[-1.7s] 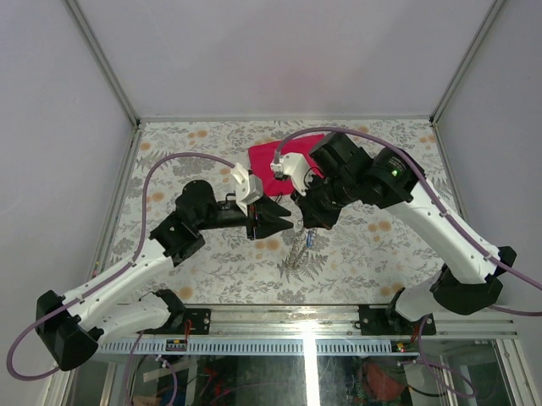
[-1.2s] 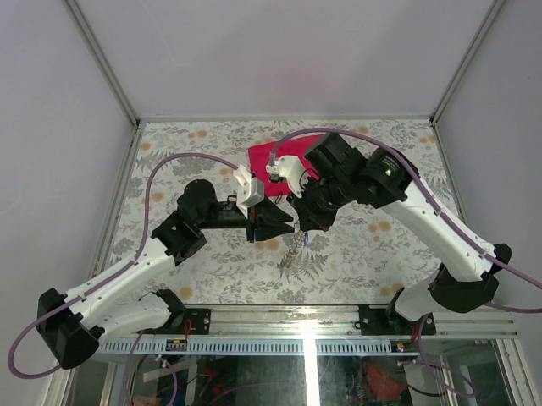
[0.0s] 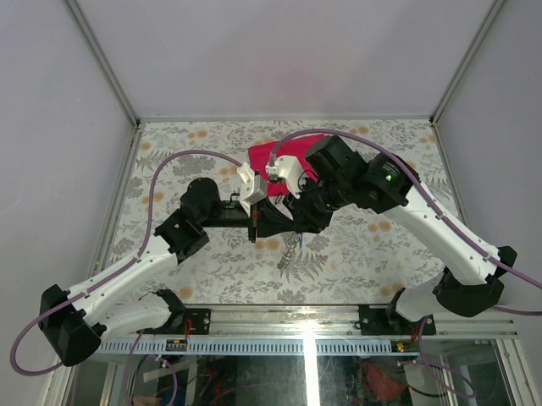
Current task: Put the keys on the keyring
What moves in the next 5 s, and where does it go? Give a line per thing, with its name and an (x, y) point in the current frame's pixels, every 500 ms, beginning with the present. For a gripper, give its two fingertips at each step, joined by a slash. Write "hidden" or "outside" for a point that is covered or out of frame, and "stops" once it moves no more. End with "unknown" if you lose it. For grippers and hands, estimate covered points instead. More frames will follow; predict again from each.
large metal keyring with small rings: (290, 245) (287, 227) (283, 217) (275, 211) (276, 213) (277, 214) (279, 214) (279, 217) (278, 218) (279, 222) (281, 227)
key with blue tag: (302, 240) (292, 217) (285, 206) (284, 203) (284, 203) (285, 205) (287, 208) (288, 211) (285, 213) (286, 217) (288, 223)
robot's left gripper: (297, 226)/(297, 226) (288, 209)/(288, 209) (277, 194)/(277, 194) (275, 191)/(275, 191) (275, 191)/(275, 191) (275, 192)/(275, 192) (277, 195)/(277, 195) (278, 198)/(278, 198) (278, 199)/(278, 199) (280, 204)/(280, 204) (281, 209)/(281, 209)
robot's right gripper: (295, 230)/(297, 224) (296, 202)/(306, 192) (290, 192)/(299, 191) (286, 184)/(292, 183) (282, 191)/(283, 191) (283, 193)/(283, 193) (283, 197)/(283, 197) (281, 201)/(283, 201) (285, 201)/(290, 198) (292, 206)/(296, 196) (289, 212)/(291, 201)

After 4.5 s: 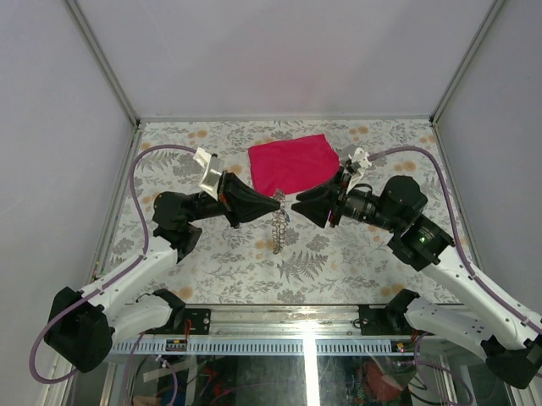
large metal keyring with small rings: (279, 222) (281, 227) (282, 227) (284, 229) (287, 230) (291, 230) (298, 230) (292, 239) (294, 241) (294, 235) (287, 222)
key with blue tag: (286, 217) (288, 223) (289, 224) (291, 224) (294, 224) (299, 224) (309, 230) (303, 236) (302, 237) (300, 231) (293, 218)
robot's left gripper: (280, 203)/(280, 203) (281, 209)/(281, 209) (282, 209)/(282, 209) (282, 210)/(282, 210) (281, 208)/(281, 212) (286, 203)/(286, 210) (294, 207)/(294, 215) (297, 213)/(297, 221) (298, 221)/(298, 223) (297, 221)/(297, 221) (289, 207)/(289, 207)
robot's right gripper: (292, 205)/(297, 196) (289, 212)/(292, 201) (285, 213)/(286, 206) (284, 212)/(284, 212) (287, 211)/(287, 211) (297, 214)/(297, 214) (307, 215)/(307, 215) (303, 223)/(303, 223) (299, 225)/(299, 225) (299, 223)/(302, 214) (309, 192)/(318, 185)

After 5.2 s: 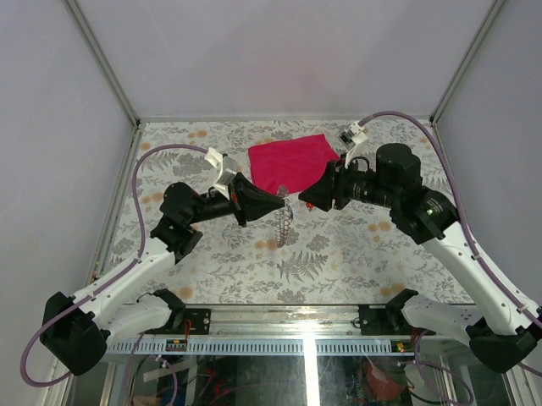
large metal keyring with small rings: (284, 217) (289, 222) (288, 221) (285, 220) (286, 220) (286, 224) (286, 227) (288, 231) (289, 236) (289, 233) (291, 230)
robot's left gripper: (285, 201)/(285, 201) (285, 200)/(285, 200) (285, 200)/(285, 200) (285, 200)/(285, 200) (285, 200)/(285, 200) (286, 205)/(286, 205) (286, 206)/(286, 206) (286, 207)/(286, 207) (290, 214)/(290, 214) (291, 214)/(291, 214) (292, 208)/(292, 208)
robot's right gripper: (299, 195)/(307, 189) (291, 198)/(295, 194) (290, 202)/(293, 200) (290, 200)/(290, 200) (292, 202)/(292, 202) (292, 202)/(292, 202) (291, 202)/(294, 200) (301, 201)/(307, 195) (305, 227)/(308, 217) (304, 233)/(305, 222) (308, 225)/(310, 215)

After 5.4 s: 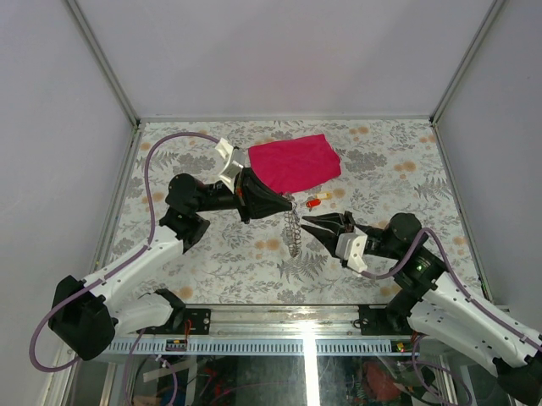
robot's left gripper: (293, 204)/(293, 204) (293, 202)/(293, 202) (293, 201)/(293, 201) (293, 201)/(293, 201) (293, 200)/(293, 200) (294, 199)/(294, 199) (294, 199)/(294, 199) (294, 199)/(294, 199) (294, 199)/(294, 200) (285, 195)/(286, 206) (289, 204)/(288, 211)
robot's right gripper: (301, 225)/(302, 218) (299, 223)/(300, 217) (300, 222)/(301, 216) (300, 224)/(301, 215) (299, 223)/(300, 215) (298, 223)/(300, 214) (296, 224)/(297, 215) (296, 220)/(296, 218) (298, 215)/(298, 214) (301, 206)/(301, 206) (299, 204)/(299, 204)

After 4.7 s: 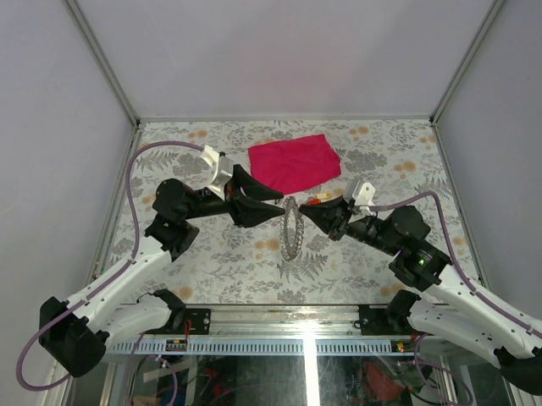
robot's left gripper: (285, 196)/(286, 208) (290, 206)/(289, 212) (292, 208)/(291, 213) (292, 206)/(292, 211) (292, 207)/(292, 207) (292, 208)/(292, 208) stops
robot's right gripper: (300, 207)/(300, 206) (298, 203)/(298, 203) (295, 204)/(295, 203) (295, 205)/(295, 205) (293, 206)/(293, 206) (301, 217)/(305, 205) (304, 221)/(310, 207) (296, 215)/(301, 203) (299, 209)/(303, 200) stops

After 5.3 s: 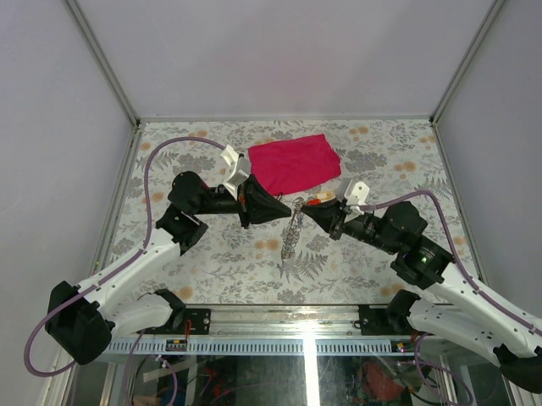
robot's right gripper: (302, 207)/(302, 207) (304, 208)/(304, 208) (304, 209)/(305, 207) (308, 219)/(314, 205) (297, 221)/(300, 206) (296, 222)/(298, 211) (295, 216)/(296, 213) (297, 214)/(297, 214) (301, 216)/(301, 216) (303, 205)/(305, 201) (311, 206)/(314, 200)

